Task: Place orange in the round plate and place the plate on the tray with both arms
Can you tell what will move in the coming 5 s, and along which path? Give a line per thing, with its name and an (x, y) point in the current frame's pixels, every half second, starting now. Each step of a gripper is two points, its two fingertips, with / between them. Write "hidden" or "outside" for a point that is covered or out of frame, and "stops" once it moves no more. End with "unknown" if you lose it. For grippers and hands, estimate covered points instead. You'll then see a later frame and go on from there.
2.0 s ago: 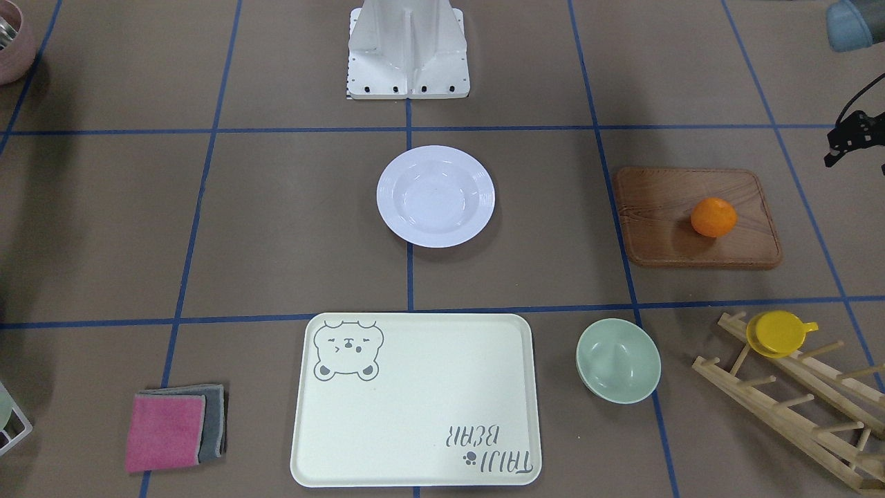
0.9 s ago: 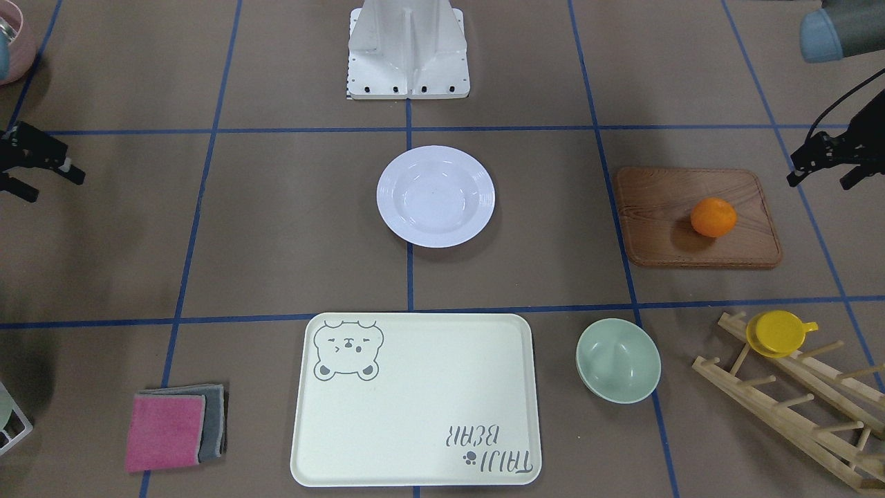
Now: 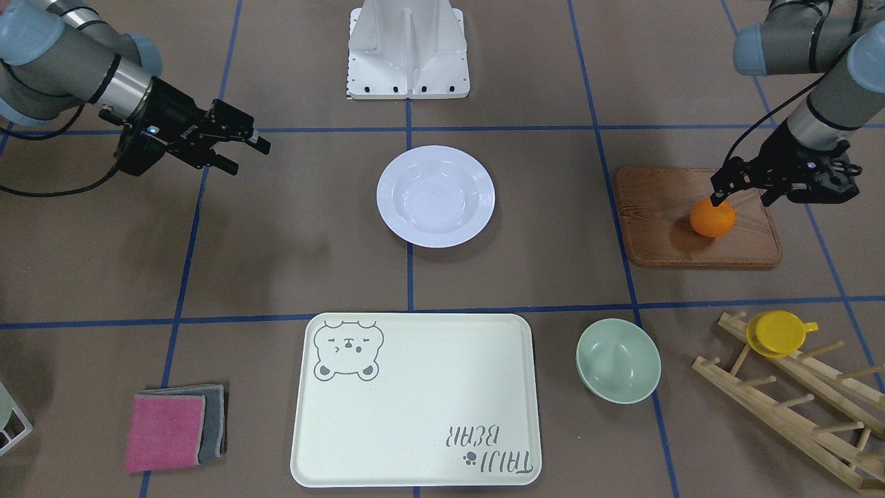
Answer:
orange: (714, 217) (714, 217) (714, 217) (714, 217) (714, 217) (689, 216) (639, 213) (551, 198) (474, 180) (468, 186) (463, 193)
robot's left gripper: (763, 202)/(716, 201) (745, 205)/(699, 205) (745, 215)/(700, 216) (740, 223)/(696, 224) (732, 225)/(690, 227) (720, 223)/(687, 224) (656, 219)/(621, 223) (551, 200)/(516, 207) (493, 185)/(459, 191) (480, 192)/(445, 197) (486, 194)/(443, 200)
robot's right gripper: (268, 151)/(238, 171) (321, 138)/(293, 160) (330, 134)/(302, 156) (331, 134)/(303, 156) (330, 134)/(303, 156) (334, 133)/(306, 156) (369, 151)/(341, 172) (383, 180)/(354, 198) (382, 190)/(354, 207) (392, 183)/(364, 200) (394, 181)/(367, 197)

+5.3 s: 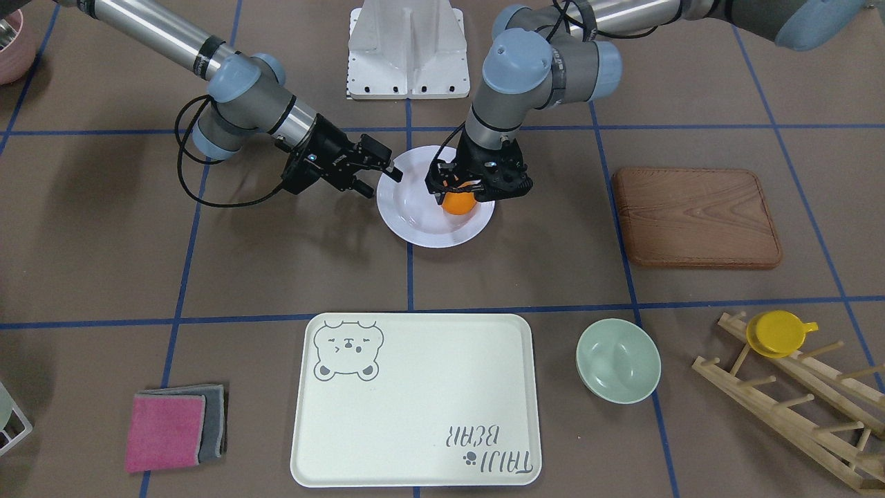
orange: (459, 196) (460, 201) (463, 205) (473, 206) (483, 206) (476, 286) (462, 352) (447, 388) (437, 397) (433, 397) (431, 393)
white round plate: (436, 196) (440, 196) (445, 196) (452, 198) (459, 201) (452, 275) (441, 337) (430, 369) (424, 376) stops
robot's left gripper: (487, 193)/(443, 199) (493, 191)/(449, 197) (528, 188)/(483, 191) (576, 183)/(529, 182) (634, 179)/(582, 174) (692, 193)/(636, 186) (729, 201)/(672, 193) stops
robot's right gripper: (399, 179)/(372, 194) (409, 176)/(384, 190) (406, 178)/(399, 182) (408, 179)/(406, 180) (417, 183)/(416, 184) (419, 232)/(418, 232) (408, 301)/(407, 301) (408, 322)/(407, 322) (406, 329)/(402, 327) (423, 299)/(384, 292) (374, 253)/(322, 255)

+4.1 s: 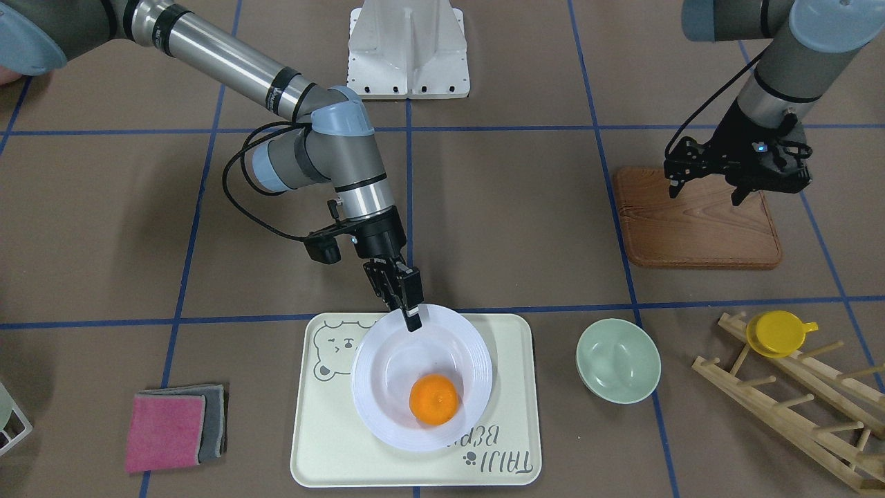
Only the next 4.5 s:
orange: (434, 400) (432, 396) (430, 392) (427, 389) (419, 392) (417, 390) (418, 386) (421, 384) (426, 387) (427, 389)
robot's left gripper: (731, 201)/(674, 194) (731, 202)/(674, 194) (732, 203)/(675, 195) (736, 203)/(680, 196) (750, 189)/(696, 183) (775, 172)/(720, 166) (823, 162)/(766, 155) (831, 159)/(774, 152) (856, 162)/(798, 155) outside/(858, 163)
robot's right gripper: (413, 326)/(402, 322) (412, 283)/(367, 279) (361, 247)/(308, 251) (233, 256)/(172, 267) (60, 232)/outside outside outside outside stops

